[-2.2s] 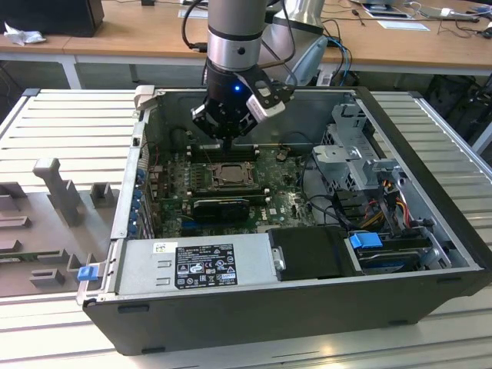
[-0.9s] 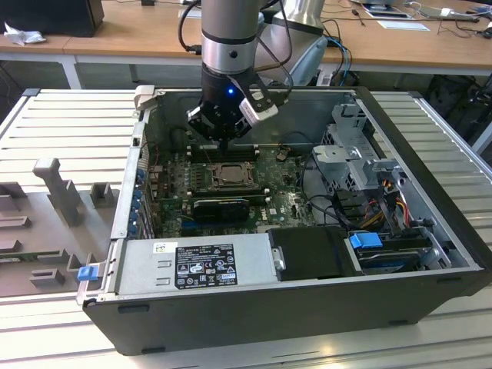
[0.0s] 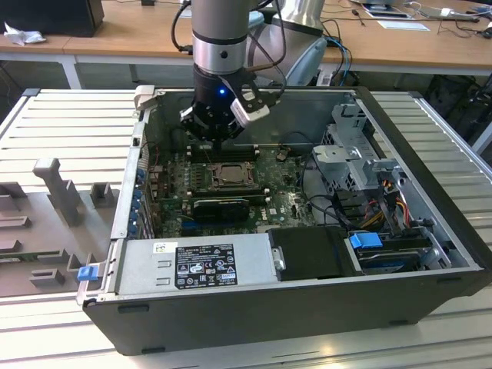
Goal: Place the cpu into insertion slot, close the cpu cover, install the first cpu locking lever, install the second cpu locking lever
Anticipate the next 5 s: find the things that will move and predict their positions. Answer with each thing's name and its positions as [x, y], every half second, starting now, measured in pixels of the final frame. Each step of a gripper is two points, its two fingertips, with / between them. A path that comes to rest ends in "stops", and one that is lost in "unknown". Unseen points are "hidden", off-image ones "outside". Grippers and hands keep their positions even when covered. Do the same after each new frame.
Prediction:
metal cpu locking lever: [208, 157] [208, 157] [208, 157] [208, 157] [208, 157] [209, 156] [214, 156] [225, 157] stops
gripper: [216, 155]/[216, 155] [206, 155]/[206, 155] [198, 155]/[198, 155] [195, 152]/[194, 152] [195, 148]/[194, 148] [196, 146]/[195, 146] [206, 145]/[206, 145] [220, 146]/[220, 146] [222, 145]/[221, 145] [222, 148]/[222, 148] [227, 153]/[227, 153]

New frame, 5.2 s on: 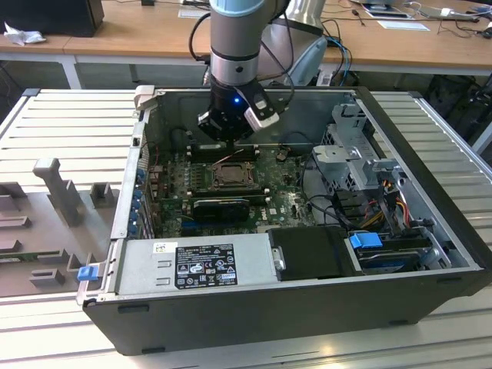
gripper: [230, 153]/[230, 153] [234, 154]/[234, 154] [236, 156]/[236, 156] [237, 158]/[237, 158] [238, 160]/[238, 160] [238, 161]/[238, 161] [238, 162]/[238, 162] [238, 162]/[238, 162] [238, 160]/[238, 160] [239, 154]/[238, 154] [239, 154]/[238, 154]

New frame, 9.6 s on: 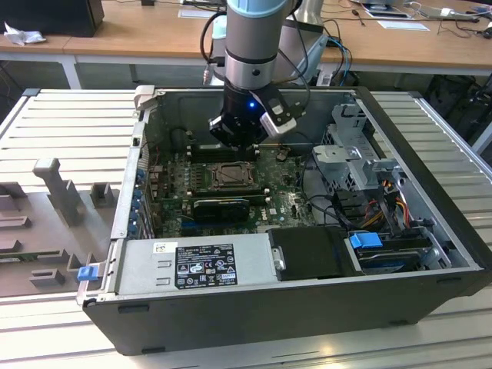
gripper: [240, 158]/[240, 158] [241, 158]/[240, 158] [241, 161]/[241, 161] [241, 162]/[241, 162] [241, 163]/[241, 163] [242, 168]/[242, 169] [241, 175]/[241, 175] [238, 178]/[238, 178] [228, 179]/[228, 179] [226, 184]/[226, 184] [220, 184]/[220, 184]

